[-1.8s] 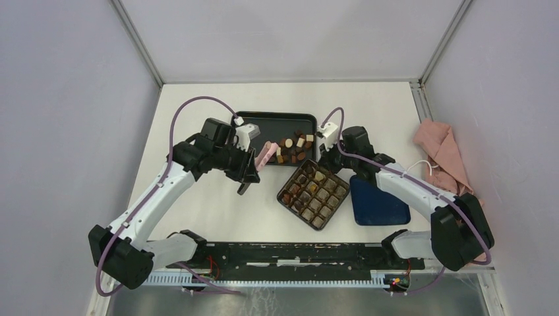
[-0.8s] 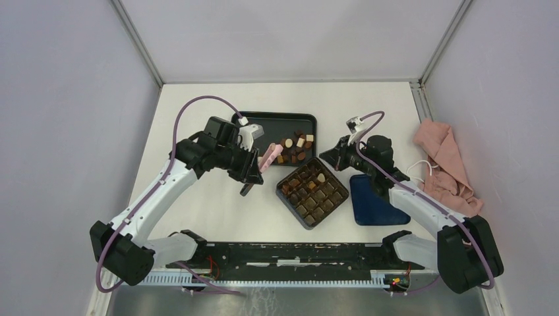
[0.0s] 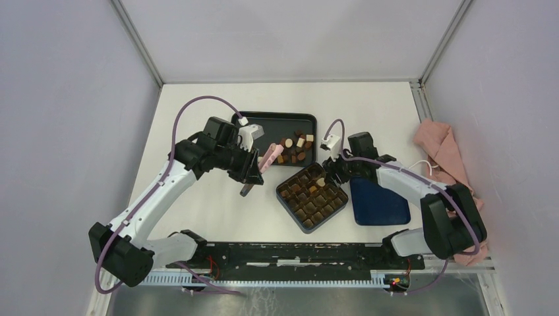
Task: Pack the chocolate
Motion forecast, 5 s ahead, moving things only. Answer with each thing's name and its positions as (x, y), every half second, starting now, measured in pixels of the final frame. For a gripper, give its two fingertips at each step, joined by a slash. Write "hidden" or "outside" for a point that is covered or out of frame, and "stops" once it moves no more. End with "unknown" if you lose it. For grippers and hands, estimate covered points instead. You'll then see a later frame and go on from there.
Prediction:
pink-tipped tongs: (262, 169) (262, 169) (262, 169) (265, 172) (274, 192) (274, 199) (273, 207) (267, 216) (268, 217) (271, 217) (271, 194)
square compartmented chocolate box: (312, 197) (318, 202) (324, 178) (324, 177) (316, 197) (307, 196) stops
robot's left gripper: (259, 180)/(263, 182) (259, 180)/(263, 182) (260, 180)/(264, 182) (262, 182)/(266, 185) (270, 201)/(273, 204) (270, 208)/(273, 211) (268, 216)/(271, 219) (259, 225)/(264, 228) (262, 223)/(267, 227) stops
robot's right gripper: (324, 181)/(331, 171) (326, 175)/(326, 175) (334, 152)/(334, 152) (335, 150)/(335, 150) (331, 176)/(331, 176) (322, 177)/(323, 177) (316, 177)/(326, 172) (327, 168)/(336, 155) stops

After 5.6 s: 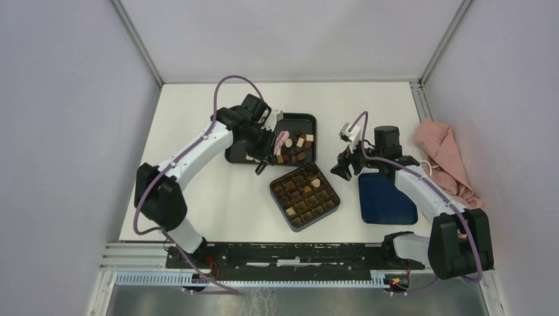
robot's left gripper: (269, 162)/(273, 164) (269, 150)/(273, 151) (265, 154)/(269, 155) (264, 157)/(269, 159) (266, 160)/(271, 162) (268, 159)/(273, 161) (269, 157)/(275, 159) (269, 158)/(274, 161) (267, 163)/(272, 165) (265, 160)/(271, 163) (263, 158)/(268, 161)

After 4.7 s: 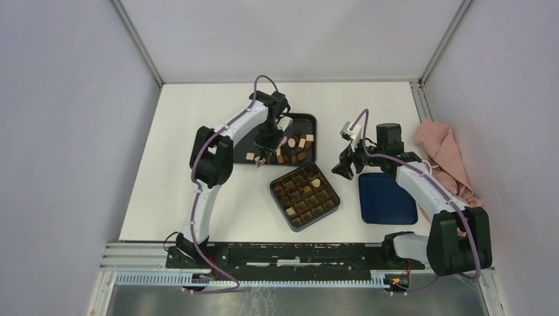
pink-tipped tongs: (273, 152) (272, 151) (273, 152) (273, 153) (273, 155) (274, 150) (276, 142) (284, 133) (304, 125) (304, 121) (309, 116)
robot's left gripper: (264, 159)/(269, 161) (265, 159)/(270, 162) (265, 160)/(271, 162) (266, 160)/(272, 163) (264, 162)/(270, 165) (264, 163)/(270, 165) (268, 155)/(272, 157) (288, 144)/(291, 144) (312, 135)/(315, 135) (314, 129)/(318, 128) (313, 127)/(324, 125)
robot's right gripper: (332, 170)/(340, 155) (332, 170)/(340, 155) (332, 170)/(340, 155) (332, 170)/(340, 155) (332, 170)/(339, 155) (332, 170)/(339, 155) (332, 170)/(339, 156) (328, 161)/(337, 139) (308, 159)/(315, 137) (309, 146)/(314, 139) (309, 140)/(311, 138)

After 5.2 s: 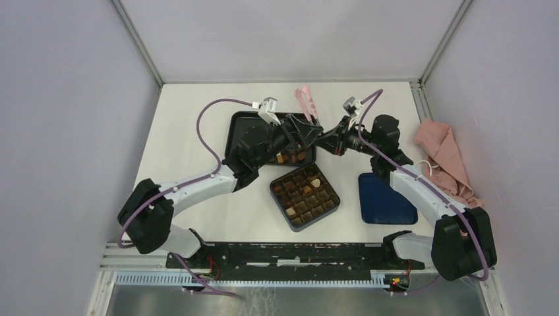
pink-tipped tongs: (311, 113) (308, 121) (299, 131) (295, 132) (298, 135) (303, 138) (304, 141) (309, 140) (303, 136) (302, 134) (300, 125)
robot's left gripper: (307, 128)/(322, 127) (275, 120)/(282, 130) (298, 130)/(295, 144) (301, 123)/(301, 127) (304, 120)/(304, 123) (310, 127)/(311, 129) (309, 128)/(309, 131) (302, 130)/(302, 133) (305, 120)/(305, 123) (302, 114)/(305, 113) (295, 112)/(298, 109)
robot's right gripper: (314, 141)/(315, 139) (311, 150)/(311, 148) (305, 161)/(305, 159) (305, 161)/(304, 158) (306, 156)/(307, 136) (303, 144)/(305, 129) (304, 139)/(304, 134) (317, 135)/(318, 131) (308, 148)/(311, 127) (303, 149)/(313, 124) (312, 130)/(327, 105)

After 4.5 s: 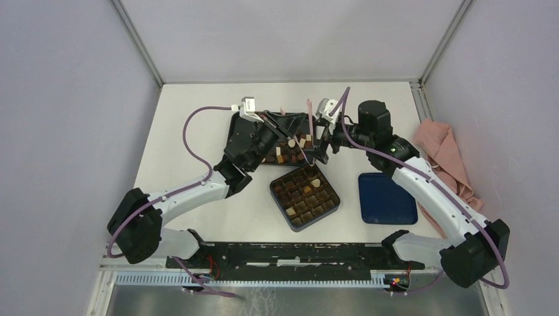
pink-tipped tongs: (302, 134) (300, 125) (303, 125) (304, 124) (304, 123) (304, 121) (317, 115) (318, 128) (316, 134) stops
robot's left gripper: (302, 114)/(305, 113) (295, 111)/(298, 108) (297, 112)/(300, 108) (296, 113)/(299, 109) (298, 111)/(301, 107) (296, 114)/(299, 110) (290, 119)/(301, 102) (258, 122)/(282, 127) (280, 143)/(293, 133) (294, 131)/(302, 119) (303, 126)/(305, 121)
robot's right gripper: (303, 149)/(313, 123) (311, 133)/(326, 108) (305, 139)/(319, 120) (304, 139)/(315, 118) (300, 139)/(313, 123) (302, 134)/(308, 127) (314, 127)/(318, 123) (319, 140)/(322, 134) (315, 144)/(318, 138) (309, 147)/(311, 140) (310, 149)/(314, 138)

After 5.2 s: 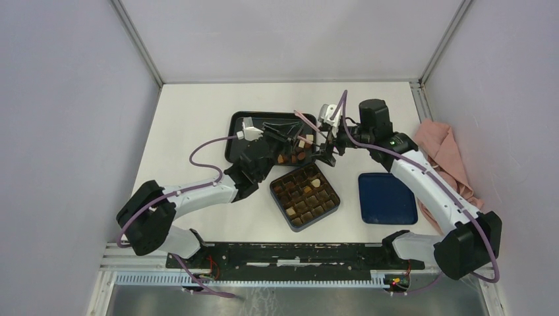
pink-tipped tongs: (313, 136) (313, 136) (313, 136) (313, 135) (313, 132) (313, 130) (319, 125) (324, 124) (326, 130) (319, 136) (313, 138)
robot's left gripper: (302, 127)/(303, 122) (303, 126)/(303, 121) (303, 126)/(303, 121) (303, 127)/(304, 125) (304, 125)/(305, 122) (305, 123)/(306, 120) (300, 127)/(308, 115) (262, 124)/(284, 120) (230, 149)/(256, 156) (225, 150)/(251, 159) (225, 150)/(251, 159)
robot's right gripper: (311, 155)/(317, 130) (309, 152)/(315, 130) (309, 147)/(315, 132) (309, 148)/(314, 134) (312, 149)/(319, 130) (313, 143)/(317, 135) (319, 138)/(323, 131) (327, 138)/(330, 131) (330, 138)/(332, 132) (328, 146)/(330, 140) (321, 147)/(323, 141)

